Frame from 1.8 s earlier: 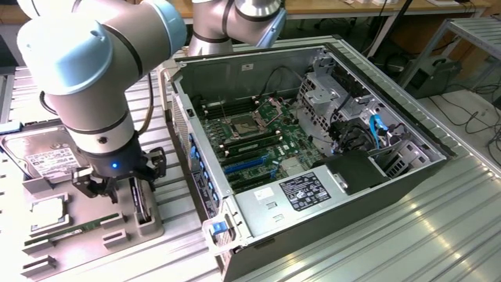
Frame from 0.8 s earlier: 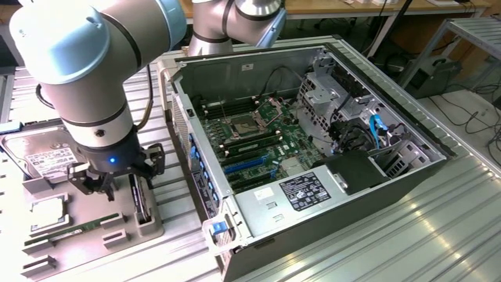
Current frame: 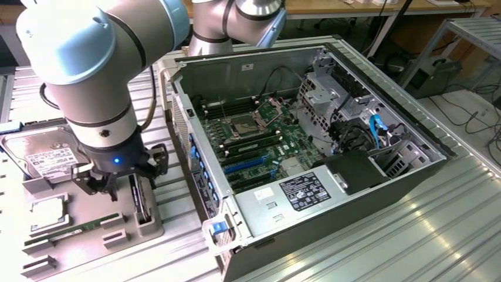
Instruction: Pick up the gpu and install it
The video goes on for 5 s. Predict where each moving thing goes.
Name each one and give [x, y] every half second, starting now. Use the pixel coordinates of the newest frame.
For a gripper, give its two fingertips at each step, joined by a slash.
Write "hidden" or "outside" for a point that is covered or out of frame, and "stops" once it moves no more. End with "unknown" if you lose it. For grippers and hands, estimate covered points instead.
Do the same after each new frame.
black graphics card: [139, 197] [139, 197] [139, 197] [139, 197] [139, 197] [139, 197] [139, 197] [139, 197] [138, 194] [136, 191] [135, 187]
gripper: [152, 187]/[117, 197] [153, 188]/[118, 199] [153, 186]/[118, 197] [155, 186]/[120, 196] [155, 186]/[120, 196] [153, 187]/[122, 196] [148, 190]/[129, 195] [147, 189]/[129, 194] [147, 187]/[128, 192] [141, 181]/[130, 184] [140, 177]/[129, 180]

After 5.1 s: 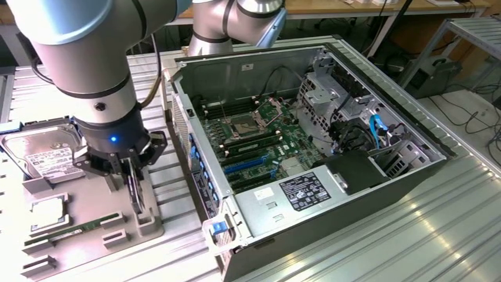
black graphics card: [135, 186] [134, 184] [133, 182] [132, 180] [132, 179] [131, 177] [130, 176] [129, 174] [128, 170] [127, 166] [125, 163]
gripper: [140, 177]/[129, 180] [139, 174]/[128, 177] [138, 171]/[127, 174] [137, 169]/[126, 172] [138, 170]/[126, 173] [138, 173]/[127, 176] [137, 169]/[125, 172] [136, 166]/[124, 169] [135, 162]/[123, 165] [134, 159]/[121, 162] [133, 156]/[120, 159]

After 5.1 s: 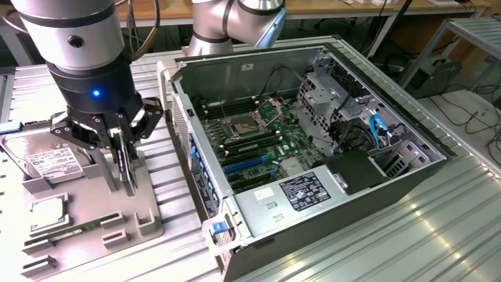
black graphics card: [125, 162] [124, 158] [123, 155] [122, 151] [121, 148] [119, 142] [117, 136] [115, 129] [113, 123] [111, 116] [109, 112]
gripper: [132, 155]/[120, 158] [131, 152]/[119, 155] [130, 149]/[117, 152] [130, 146]/[116, 149] [128, 142]/[115, 145] [127, 137]/[113, 140] [125, 133]/[111, 136] [124, 129]/[110, 131] [122, 122]/[107, 125] [119, 113]/[104, 115] [117, 107]/[101, 109]

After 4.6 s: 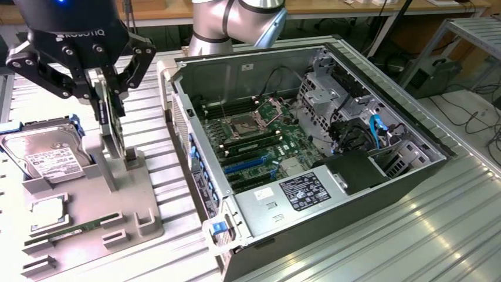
black graphics card: [110, 115] [109, 111] [107, 108] [106, 104] [104, 100] [109, 99] [114, 98] [120, 97] [128, 95] [139, 94] [153, 91]
gripper: [119, 111]/[103, 114] [117, 106]/[101, 108] [115, 99]/[98, 101] [114, 98]/[98, 100] [114, 98]/[98, 100] [116, 97]/[100, 100] [122, 96]/[106, 99] [129, 95]/[113, 98] [137, 94]/[122, 96] [147, 92]/[132, 95] [158, 91]/[143, 93]

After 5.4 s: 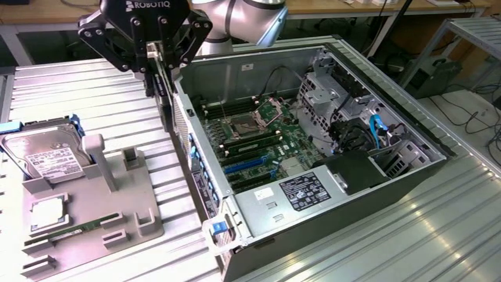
black graphics card: [164, 89] [173, 88] [181, 86] [189, 85] [195, 85] [200, 84] [204, 84] [208, 83] [213, 83] [217, 82] [222, 82]
gripper: [168, 89]/[153, 91] [176, 88]/[162, 90] [183, 87]/[170, 89] [190, 86]/[177, 88] [197, 85]/[184, 87] [200, 84]/[187, 86] [204, 84]/[191, 86] [207, 83]/[195, 85] [210, 83]/[198, 85] [214, 82]/[202, 84] [219, 81]/[207, 83]

